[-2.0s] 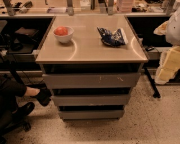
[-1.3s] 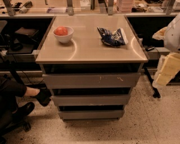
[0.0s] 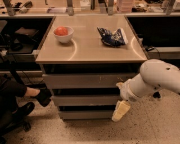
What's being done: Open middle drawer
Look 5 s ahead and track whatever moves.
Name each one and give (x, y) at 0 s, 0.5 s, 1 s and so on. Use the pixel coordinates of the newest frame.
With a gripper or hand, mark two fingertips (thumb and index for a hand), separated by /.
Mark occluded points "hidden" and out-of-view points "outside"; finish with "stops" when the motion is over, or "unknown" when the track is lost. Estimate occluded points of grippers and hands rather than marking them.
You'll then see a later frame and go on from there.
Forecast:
robot gripper: (116, 85)/(114, 120) (115, 83)/(108, 115) (112, 84)/(105, 114) (110, 86)/(102, 115) (106, 84)/(98, 112) (106, 87)/(98, 114) (106, 88)/(97, 114) (106, 89)/(98, 114) (107, 89)/(99, 112) (108, 90)/(99, 111) (108, 91)/(100, 109)
human hand: outside outside outside outside outside (0, 127)/(4, 129) outside (1, 123)/(10, 120) outside (1, 111)/(7, 110) outside

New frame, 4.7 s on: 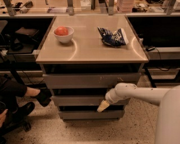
grey drawer: (91, 97) (91, 97) (91, 97) (91, 98) (91, 100) (91, 102) (91, 103) (91, 103) stops
robot gripper: (108, 90)/(99, 111) (107, 91)/(100, 108) (107, 93)/(101, 106) (107, 95)/(102, 105) (107, 98)/(103, 107) (108, 101)/(104, 109) (108, 103)/(104, 111) (109, 103)/(105, 112) (109, 104)/(105, 113) stops
human hand: (1, 111)/(7, 110) outside outside outside outside (1, 104)/(8, 99) (4, 103)/(14, 98) (7, 103)/(21, 100) (7, 107)/(22, 105) outside outside

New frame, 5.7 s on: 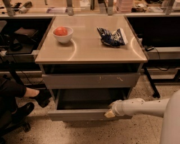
grey drawer: (91, 105) (91, 106) (91, 107) (91, 108) (91, 109) (91, 109) (91, 109) (91, 110) (91, 111) stops
robot gripper: (109, 106)/(105, 116) (109, 108)/(106, 117) (109, 110)/(106, 119) (109, 112)/(106, 121) (109, 113)/(106, 123) (109, 114)/(107, 123) (109, 114)/(107, 123) (110, 115)/(107, 125) (110, 117)/(107, 126) (111, 117)/(107, 127) (111, 118)/(107, 128)

